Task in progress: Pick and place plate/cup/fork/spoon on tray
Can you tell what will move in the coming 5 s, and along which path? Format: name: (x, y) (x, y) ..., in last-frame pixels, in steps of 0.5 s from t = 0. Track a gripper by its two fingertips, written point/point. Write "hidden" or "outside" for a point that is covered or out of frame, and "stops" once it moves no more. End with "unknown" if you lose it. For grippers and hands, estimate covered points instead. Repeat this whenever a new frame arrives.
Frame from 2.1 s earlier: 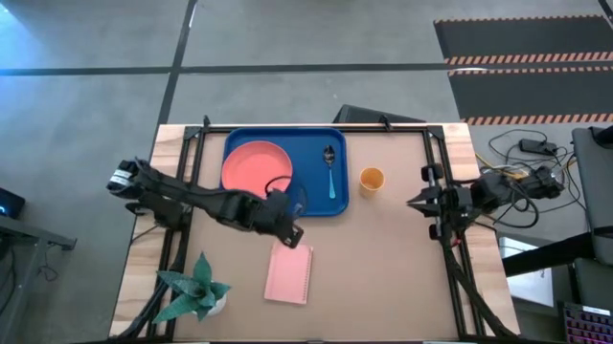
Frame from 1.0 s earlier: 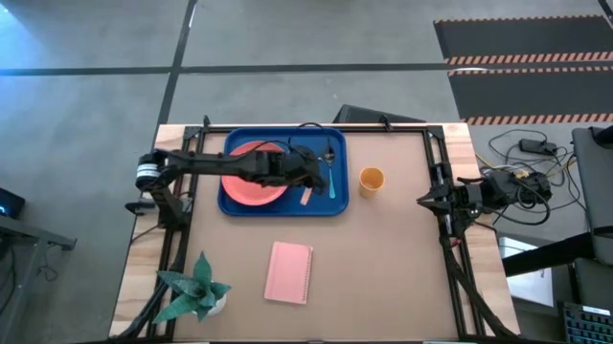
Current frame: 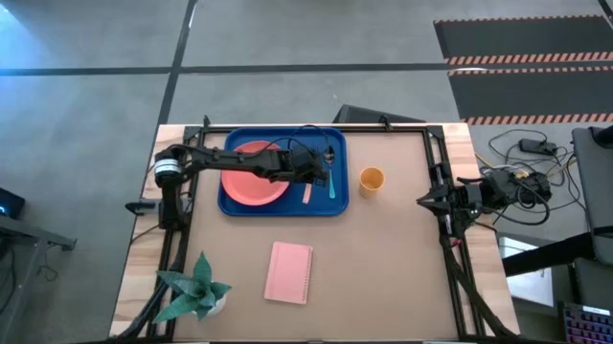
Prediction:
robot's left gripper: (310, 173)/(311, 174) (309, 175)/(310, 175) (307, 176)/(309, 176) (305, 177)/(306, 178) (305, 177)/(307, 177) (304, 175)/(311, 177) (311, 183)/(317, 189) (308, 213)/(307, 223) (274, 178)/(277, 188) (250, 169)/(253, 179) (247, 168)/(251, 179)
robot's right gripper: (417, 202)/(417, 202) (417, 202)/(417, 202) (417, 202)/(417, 202) (417, 202)/(417, 202) (417, 202)/(417, 202) (417, 202)/(417, 202) (417, 202)/(417, 202) (395, 191)/(395, 191) (389, 184)/(389, 184) (380, 184)/(380, 184) (370, 184)/(371, 182)

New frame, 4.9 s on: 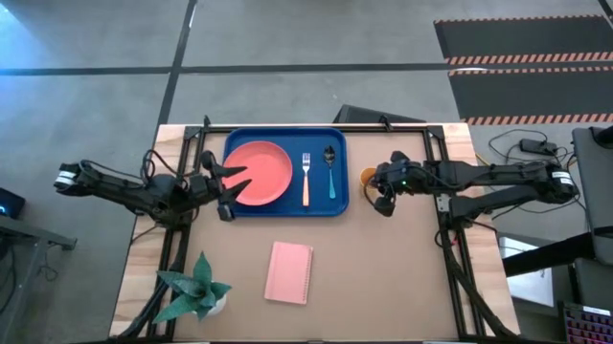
orange cup: (371, 183) (371, 183) (372, 183) (367, 170) (347, 150) (331, 139) (319, 130) (317, 133) stops
robot's right gripper: (370, 182)/(370, 182) (366, 194)/(368, 183) (365, 193)/(366, 188) (364, 182)/(364, 182) (351, 158)/(351, 158) (333, 142)/(333, 142) (318, 130)/(318, 130) (310, 134)/(310, 134) (310, 136)/(310, 134) (312, 132)/(313, 125) (323, 162)/(323, 157)

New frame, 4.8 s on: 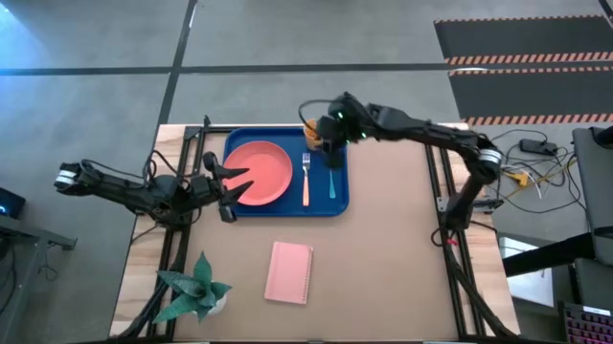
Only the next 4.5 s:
robot's left gripper: (249, 170)/(253, 180) (252, 172)/(255, 182) (245, 188)/(246, 198) (237, 194)/(237, 194) (238, 196)/(238, 196) (237, 188)/(237, 188) (241, 191)/(241, 191) (243, 193)/(243, 193) (246, 195)/(246, 195) (248, 198)/(248, 198)
robot's right gripper: (316, 140)/(317, 134) (334, 199)/(334, 195) (369, 201)/(369, 199) (387, 200)/(387, 198) (390, 203)/(390, 201) (396, 209)/(396, 208) stops

